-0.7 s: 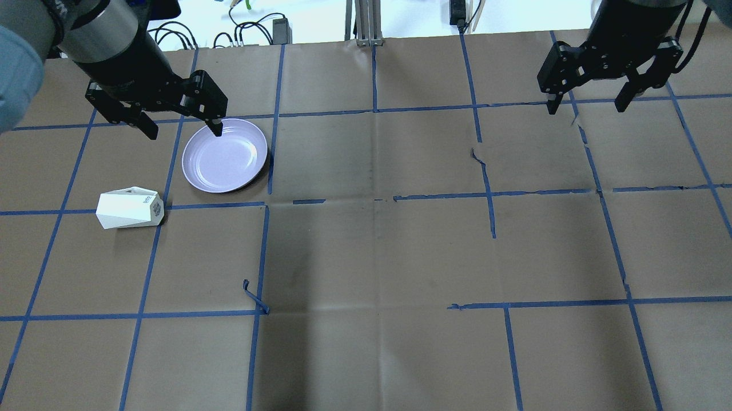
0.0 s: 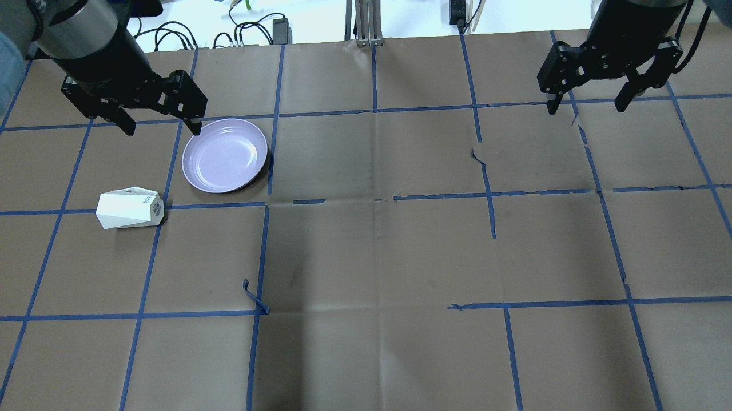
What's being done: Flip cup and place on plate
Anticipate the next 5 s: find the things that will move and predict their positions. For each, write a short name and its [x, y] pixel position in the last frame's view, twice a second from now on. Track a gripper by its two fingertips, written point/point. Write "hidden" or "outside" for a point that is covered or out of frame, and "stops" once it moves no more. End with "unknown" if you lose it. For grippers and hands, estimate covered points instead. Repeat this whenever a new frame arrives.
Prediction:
robot's left gripper: [136, 130]/[197, 130] [61, 135]/[121, 138] outside/[32, 148] outside outside outside [26, 200]/[35, 200] [65, 201]/[68, 196] [95, 201]/[93, 192] [115, 202]/[113, 193] [117, 197]/[116, 196]

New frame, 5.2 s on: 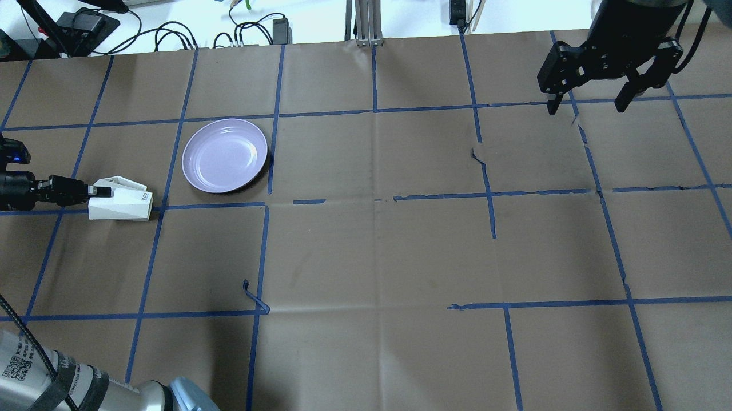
white faceted cup: [120, 200] [133, 170] [169, 148] [200, 142] [208, 146] [216, 150] stops
robot's left gripper: [112, 192]/[112, 191] [114, 161]/[114, 160] [171, 132]/[172, 132] [224, 127]/[226, 127] [231, 136]/[233, 136] [233, 143]/[235, 144] [233, 146]/[236, 147] [219, 138]/[244, 147] [205, 126]/[245, 136] [205, 120]/[255, 126] [195, 123]/[250, 127]

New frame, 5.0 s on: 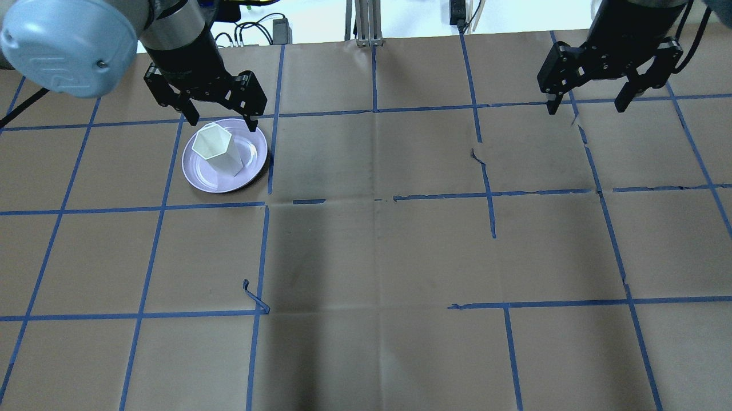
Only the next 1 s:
robot's left gripper: [195, 123]/[250, 127] [179, 122]/[237, 126] [169, 120]/[227, 122]

